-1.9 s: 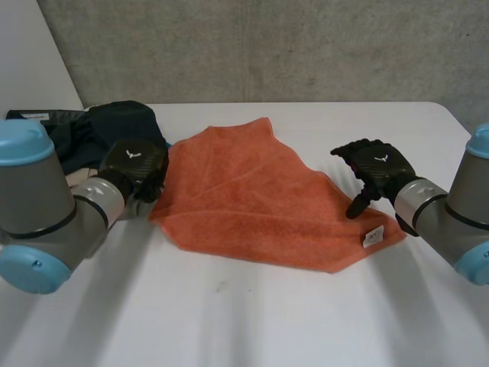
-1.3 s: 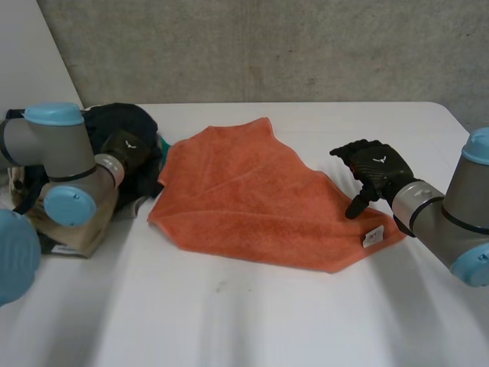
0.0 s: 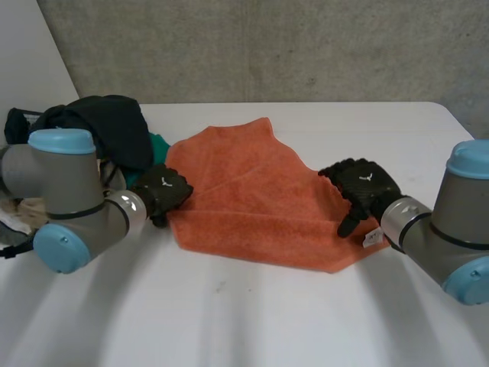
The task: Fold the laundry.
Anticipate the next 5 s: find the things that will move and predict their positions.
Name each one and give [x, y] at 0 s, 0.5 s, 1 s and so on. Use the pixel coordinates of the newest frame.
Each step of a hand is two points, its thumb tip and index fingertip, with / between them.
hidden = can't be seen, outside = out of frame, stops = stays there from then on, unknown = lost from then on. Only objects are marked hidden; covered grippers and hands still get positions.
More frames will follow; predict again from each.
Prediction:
orange towel: [260, 200] [275, 182] [287, 194] [289, 196] [279, 181] [289, 199] [257, 201] [191, 145] [192, 145] [227, 127] [256, 170]
left black-gloved robot hand: [160, 224]/[189, 191] [202, 210]/[227, 175] [239, 205]/[259, 138] [176, 188]/[197, 129] [172, 195]/[194, 137] [206, 198]/[214, 165] [176, 129]/[183, 103] [163, 37]/[168, 19] [159, 48]/[162, 25] [121, 68]/[127, 45] [154, 139]/[166, 104]
right black-gloved robot hand: [342, 233]/[319, 174] [374, 172]/[368, 158] [380, 162]/[371, 108] [345, 257]/[332, 206] [337, 209]/[325, 181] [327, 139]/[314, 115] [366, 130]/[354, 104] [361, 95]/[358, 32] [242, 200]/[249, 161] [317, 139]/[313, 109] [351, 152]/[338, 119]

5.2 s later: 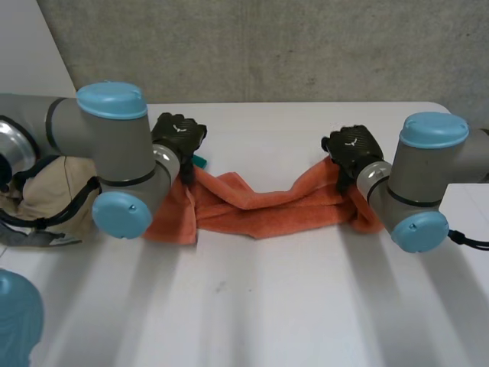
orange towel: [264, 205] [264, 208] [264, 208] [268, 207] [275, 210] [283, 213] [290, 216] [292, 216] [292, 216] [292, 215] [293, 209]
left black-gloved robot hand: [188, 180]/[202, 138] [171, 230]/[182, 167] [149, 261]/[155, 203] [136, 272]/[154, 222] [142, 274]/[163, 226] [152, 275]/[173, 227] [162, 275]/[184, 228] [157, 268]/[178, 219] [153, 271]/[175, 222] [156, 268]/[174, 230] [146, 227]/[160, 205]
right black-gloved robot hand: [341, 189]/[327, 151] [390, 200]/[372, 151] [382, 195]/[378, 175] [399, 184]/[393, 168] [411, 181]/[405, 166] [422, 180]/[416, 166] [433, 179]/[426, 166] [434, 178]/[429, 165] [436, 178]/[431, 165] [432, 182]/[426, 169] [429, 183]/[424, 171]

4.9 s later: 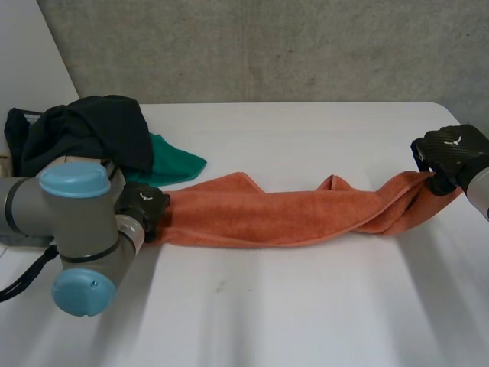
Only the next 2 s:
orange towel: [294, 213] [289, 196] [285, 179] [299, 187] [286, 136]
left black-gloved robot hand: [151, 238]/[166, 215] [129, 186]/[139, 164] [107, 134]/[112, 114] [134, 132]/[142, 119] [135, 125]/[141, 112]
right black-gloved robot hand: [429, 183]/[424, 171] outside outside [481, 141]/[464, 124] [463, 129]/[452, 112]

